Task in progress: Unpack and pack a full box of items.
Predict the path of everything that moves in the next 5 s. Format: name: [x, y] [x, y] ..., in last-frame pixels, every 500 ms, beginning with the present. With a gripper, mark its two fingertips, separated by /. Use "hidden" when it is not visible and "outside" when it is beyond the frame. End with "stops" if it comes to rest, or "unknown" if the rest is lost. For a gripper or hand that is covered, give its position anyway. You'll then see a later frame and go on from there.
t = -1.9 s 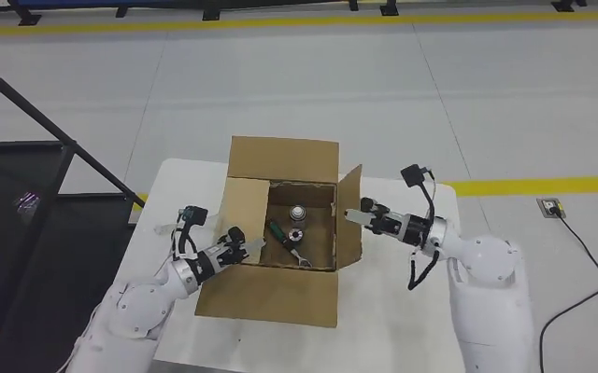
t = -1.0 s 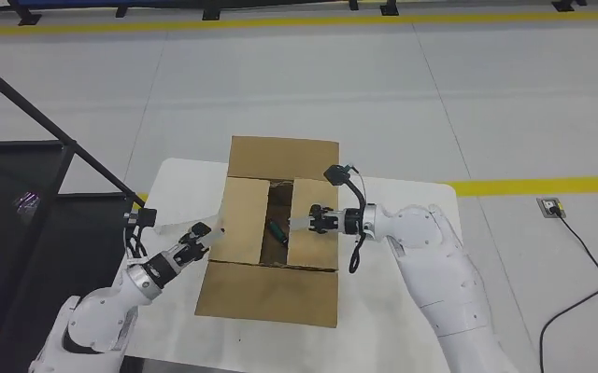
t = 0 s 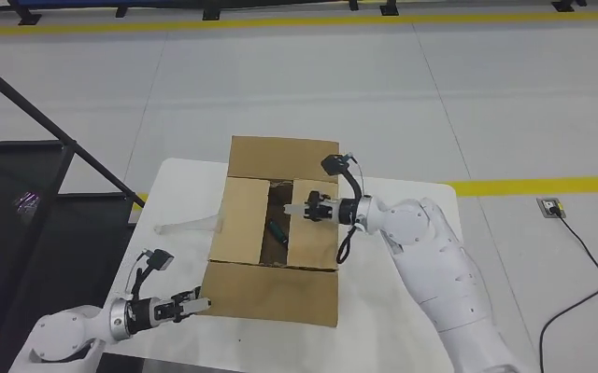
clear tape strip: [189, 225] [189, 225] [189, 225] [189, 225] [189, 225] [189, 221] [190, 218] [189, 215] [189, 214] [188, 214] [177, 205]
robot's left gripper: [212, 296]/[207, 303] [212, 278]/[198, 290] [218, 256]/[211, 262] [225, 249]/[223, 250] [235, 242]/[241, 240] [239, 238]/[250, 236] [239, 233]/[251, 230] [194, 226]/[195, 213] [184, 230]/[180, 207] [198, 227]/[183, 195] [183, 205]/[163, 179]
robot's right gripper: [284, 209]/[311, 200] [311, 162]/[347, 170] [318, 153]/[349, 167] [320, 146]/[338, 160] [329, 158]/[335, 160] [313, 180]/[325, 184] [307, 205]/[323, 211] stops

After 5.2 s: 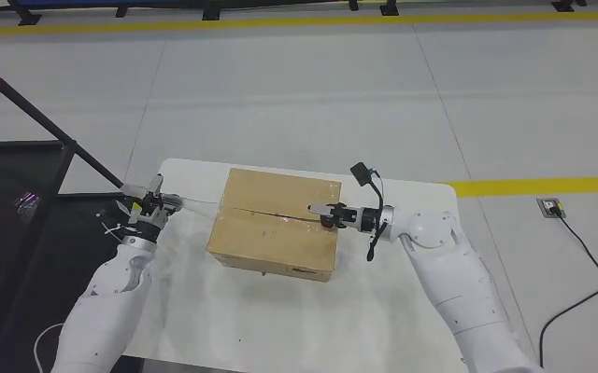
clear tape strip: [170, 199] [156, 180] [169, 173] [215, 173] [261, 199] [265, 198] stops
robot's left gripper: [175, 197]/[157, 174] [166, 183]/[152, 166] [176, 177]/[170, 165] [205, 179]/[208, 168] [237, 187]/[245, 175] [220, 178]/[210, 165] [176, 195]/[160, 183] [181, 204]/[165, 191] [195, 205]/[183, 190] [203, 200]/[191, 187] [201, 200]/[189, 187]
robot's right gripper: [309, 207]/[324, 216] [312, 203]/[325, 211] [316, 204]/[329, 210] [342, 204]/[348, 208] [351, 211]/[355, 214] [336, 203]/[345, 205] [319, 201]/[340, 192] [299, 192]/[326, 170] [297, 199]/[323, 173] [304, 199]/[323, 165] [291, 200]/[317, 168]

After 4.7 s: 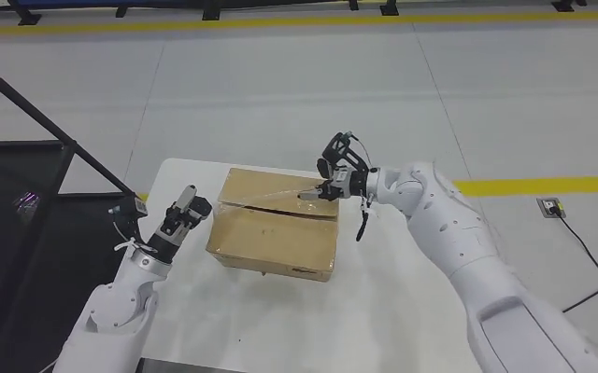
robot's left gripper: [203, 200]/[191, 187] [199, 199]/[188, 186] [197, 199]/[186, 186] [196, 201]/[184, 188] [196, 202]/[183, 189] [193, 204]/[178, 191] [193, 204]/[178, 191] [197, 205]/[182, 192] [198, 206]/[184, 193] [195, 208]/[180, 195] [185, 211]/[171, 193]
robot's right gripper: [299, 198]/[320, 165] [292, 202]/[315, 170] [293, 193]/[302, 179] [301, 184]/[311, 169] [306, 191]/[316, 177] [305, 194]/[311, 184] [298, 188]/[307, 174] [290, 203]/[313, 161] [303, 211]/[316, 170] [303, 205]/[312, 179] [301, 201]/[307, 184]

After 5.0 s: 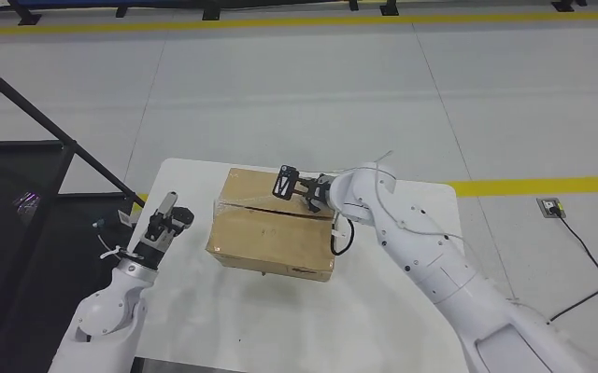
brown cardboard box: [276, 225] [276, 225] [283, 229] stops
clear tape strip: [268, 200] [268, 200] [274, 207] [281, 218] [282, 222] stops
robot's left gripper: [185, 211]/[171, 193] [206, 222]/[200, 203] [215, 229]/[207, 217] [206, 228]/[194, 216] [216, 223]/[196, 217] [233, 216]/[220, 204] stops
robot's right gripper: [301, 201]/[307, 184] [303, 193]/[303, 192] [300, 194]/[301, 193] [315, 209]/[315, 209] [317, 215]/[317, 214] [317, 218]/[318, 216] [308, 236]/[330, 194] [302, 236]/[335, 185] [300, 303]/[300, 238] [305, 296]/[305, 235] [300, 270]/[314, 214]

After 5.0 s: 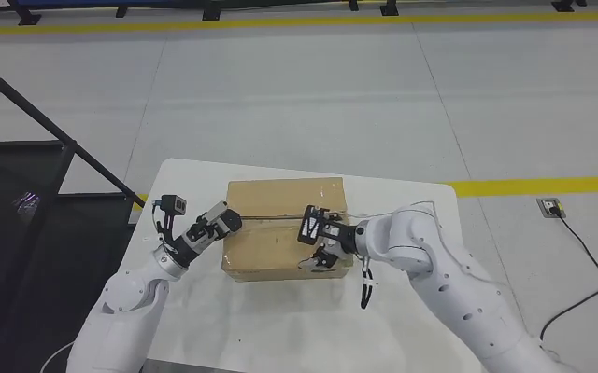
robot's left gripper: [237, 215]/[223, 203] [237, 215]/[223, 204] [230, 218]/[210, 212] [204, 218]/[191, 216] [208, 222]/[202, 209] [215, 222]/[209, 210] [220, 223]/[213, 212] [223, 226]/[214, 216] stops
robot's right gripper: [300, 270]/[314, 214] [297, 254]/[318, 207] [297, 241]/[317, 205] [305, 209]/[308, 198] [299, 208]/[304, 213] [301, 199]/[311, 218] [285, 196]/[302, 216] [250, 203]/[274, 221] [224, 212]/[249, 227] [235, 206]/[259, 223] [265, 198]/[281, 216]

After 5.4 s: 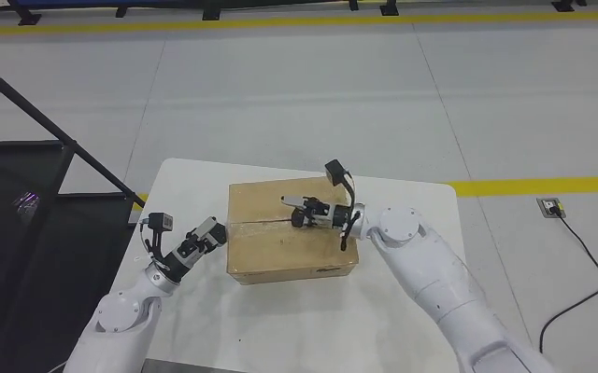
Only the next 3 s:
robot's left gripper: [224, 227]/[212, 219] [224, 226]/[212, 218] [216, 224]/[202, 214] [196, 220]/[170, 213] [233, 218]/[213, 202] [246, 217]/[233, 196] [261, 218]/[251, 200]
robot's right gripper: [283, 197]/[294, 215] [307, 196]/[322, 219] [328, 194]/[340, 219] [360, 197]/[353, 207] [355, 198]/[348, 209] [358, 200]/[349, 211] [363, 202]/[352, 212]

